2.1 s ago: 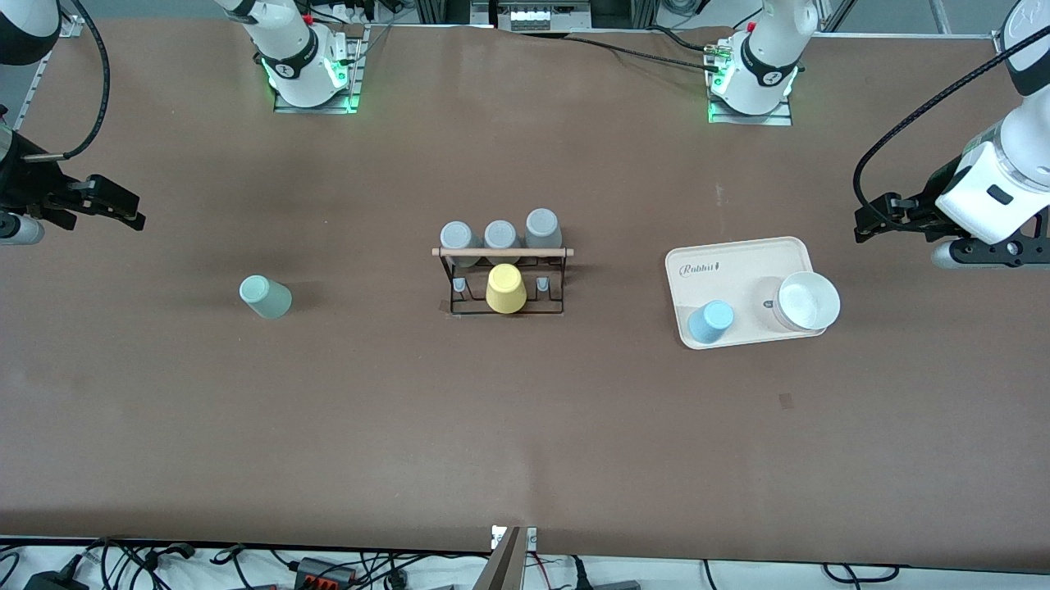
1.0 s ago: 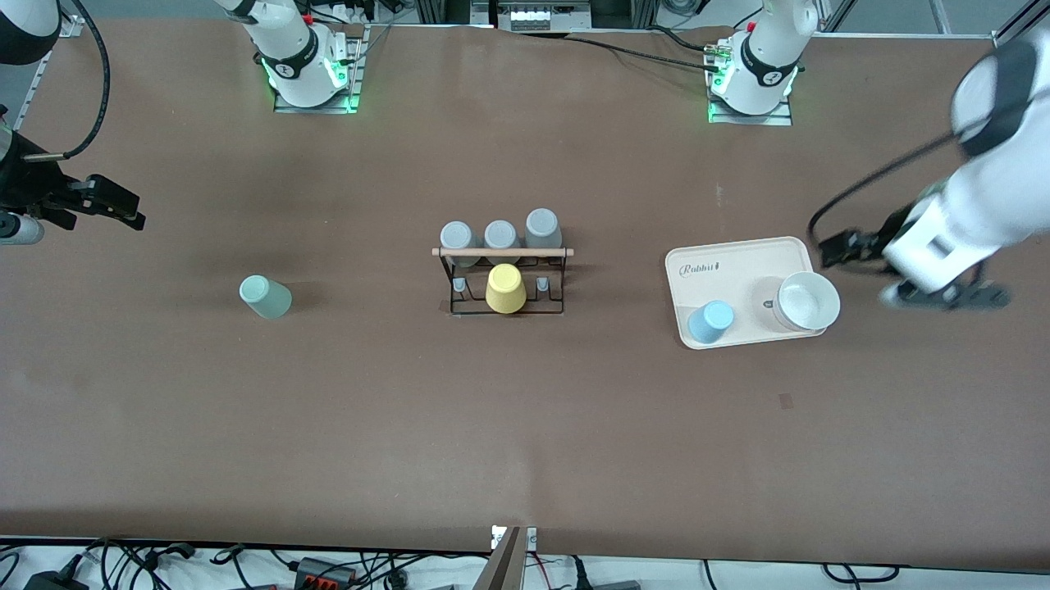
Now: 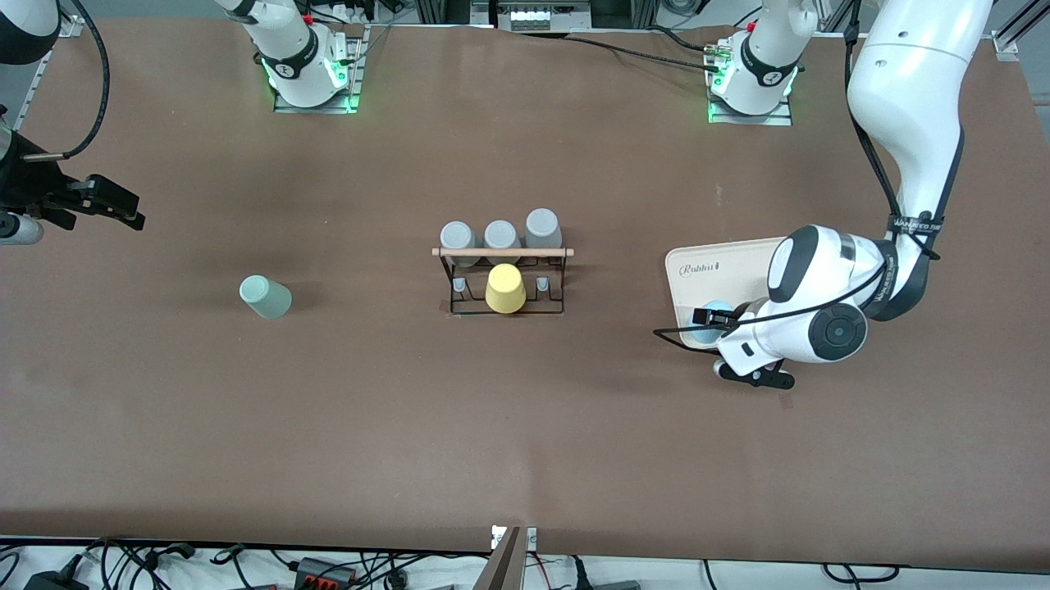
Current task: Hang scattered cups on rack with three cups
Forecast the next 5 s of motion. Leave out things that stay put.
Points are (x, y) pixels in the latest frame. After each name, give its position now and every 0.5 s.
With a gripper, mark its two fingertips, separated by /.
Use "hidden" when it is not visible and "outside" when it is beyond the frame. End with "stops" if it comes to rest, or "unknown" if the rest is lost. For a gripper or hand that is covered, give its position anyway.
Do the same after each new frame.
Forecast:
light blue cup: (710, 321) (710, 321) (709, 321) (696, 323) (683, 325) (633, 314) (576, 286) (555, 276) (547, 278) (540, 295) (540, 297)
robot's left gripper: (700, 318)/(745, 325) (695, 319)/(739, 326) (698, 319)/(733, 324) (701, 319)/(730, 324) (694, 326)/(724, 332) (626, 311)/(659, 317) (556, 283)/(589, 279) (537, 273)/(569, 268) (532, 278)/(564, 273) (531, 295)/(577, 289) (705, 323)/(757, 309)

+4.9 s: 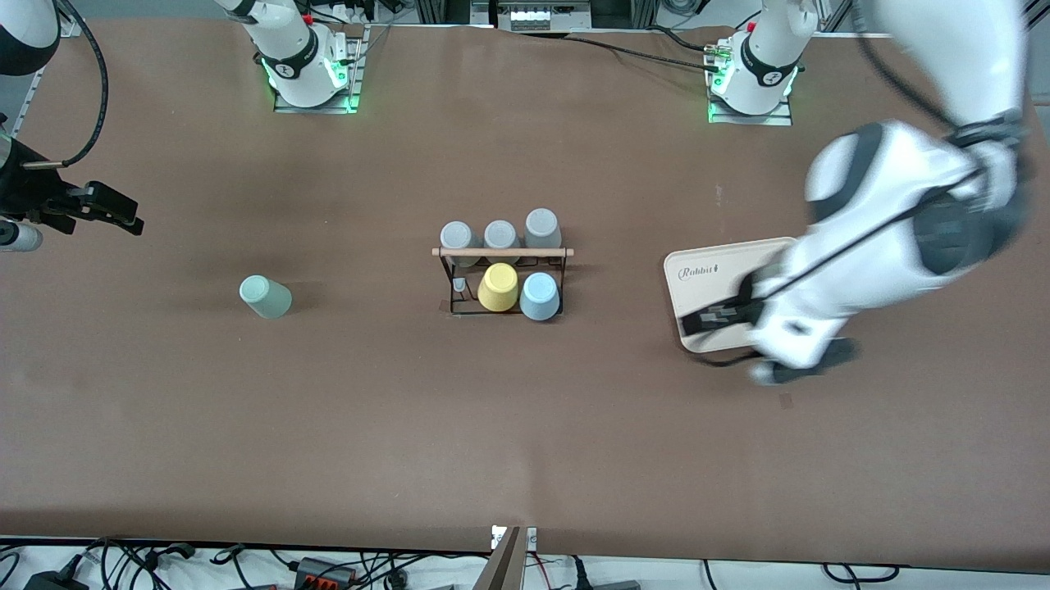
mint green cup: (266, 297) (266, 297) (266, 297) (266, 297) (266, 297) (266, 297) (266, 297) (263, 303) (305, 306) (368, 297) (438, 284)
robot's left gripper: (683, 328)/(734, 313) (785, 273)/(843, 259) (769, 233)/(830, 223) (809, 235)/(869, 225) (818, 227)/(880, 220) (818, 230)/(881, 224) stops
robot's right gripper: (75, 228)/(137, 229) (105, 244)/(163, 244) (158, 267)/(210, 266) (194, 297)/(242, 296) (217, 302)/(262, 301) (229, 293)/(272, 292) (235, 293)/(274, 292) (238, 300)/(268, 299) (260, 307)/(295, 299) (353, 284)/(389, 282) (413, 271)/(448, 274)

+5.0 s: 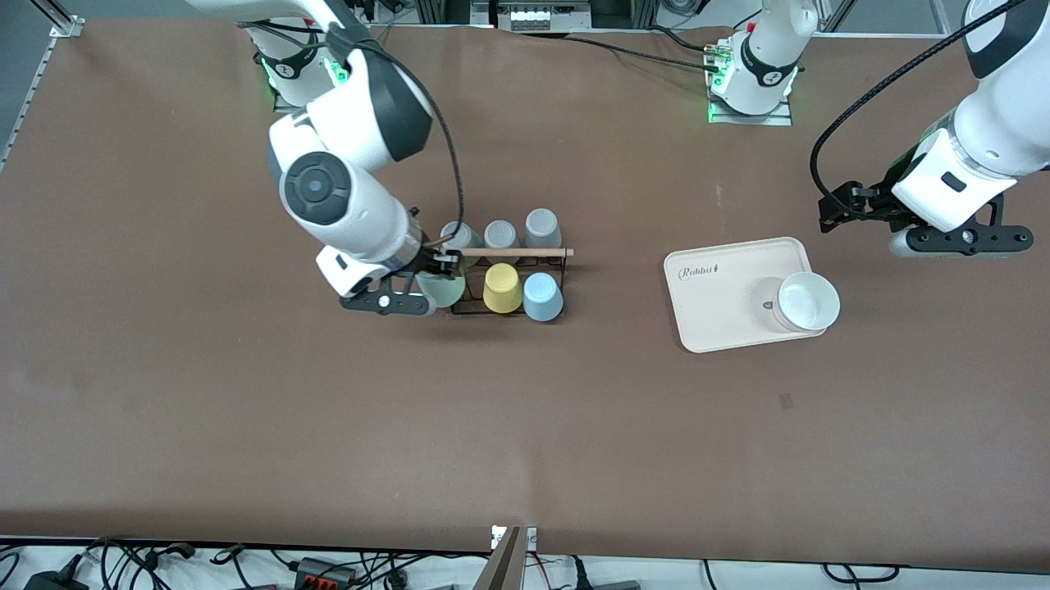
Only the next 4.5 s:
mint green cup: (440, 284) (452, 289) (464, 294) stops
robot's right gripper: (415, 271)/(449, 274) (432, 275)/(466, 278) (439, 283)/(473, 286) (435, 288)/(479, 293) (391, 296)/(442, 306) (274, 306)/(328, 315) (121, 306)/(183, 310) (40, 272)/(107, 274) (62, 237)/(126, 238) (69, 226)/(133, 226)

